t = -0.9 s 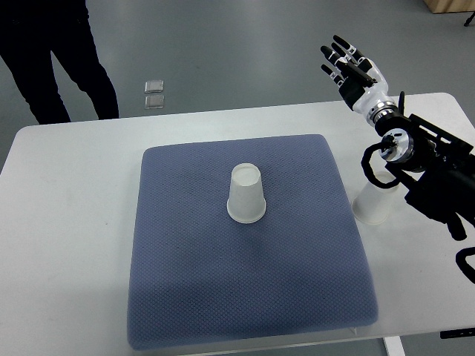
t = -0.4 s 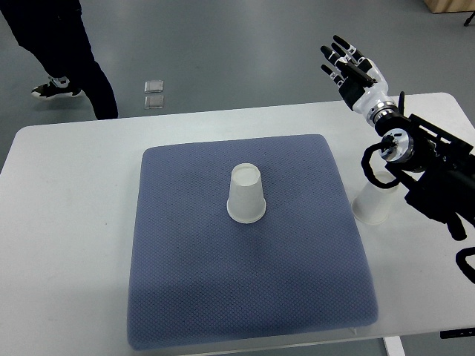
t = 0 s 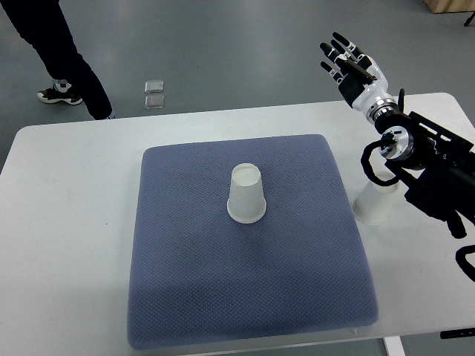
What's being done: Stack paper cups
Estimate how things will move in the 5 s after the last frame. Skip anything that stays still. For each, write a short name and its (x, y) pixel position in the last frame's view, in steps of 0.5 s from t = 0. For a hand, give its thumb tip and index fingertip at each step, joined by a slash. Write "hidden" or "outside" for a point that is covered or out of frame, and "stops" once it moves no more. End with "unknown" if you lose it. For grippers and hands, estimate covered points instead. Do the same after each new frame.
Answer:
white paper cup: (375, 199) (375, 199) (375, 199) (375, 199) (375, 199) (375, 199) (375, 199) (375, 199) (376, 198) (376, 196) (363, 163)
five-fingered robot hand: (337, 60)/(333, 33) (335, 43)/(333, 15) (333, 21)/(347, 0) (354, 136)/(331, 105) (380, 182)/(349, 164) (383, 196)/(353, 177) (387, 203)/(360, 183) (388, 211)/(362, 190) (384, 210)/(362, 191) (380, 206)/(362, 189) (367, 173)/(347, 157)

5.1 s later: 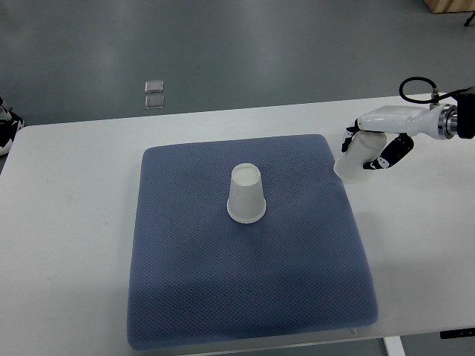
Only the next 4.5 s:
white paper cup: (360, 156) (298, 141) (269, 145) (252, 153) (246, 160) (247, 168) (246, 186) (246, 190) stops
five-fingered robot hand: (364, 166)/(344, 151) (305, 150)/(279, 138) (277, 154)/(250, 144) (260, 162)/(232, 153) (253, 168)/(226, 158) (257, 169)/(229, 158) (266, 170)/(232, 157) (265, 130)/(235, 106) (286, 34)/(289, 20) (328, 5)/(345, 0)

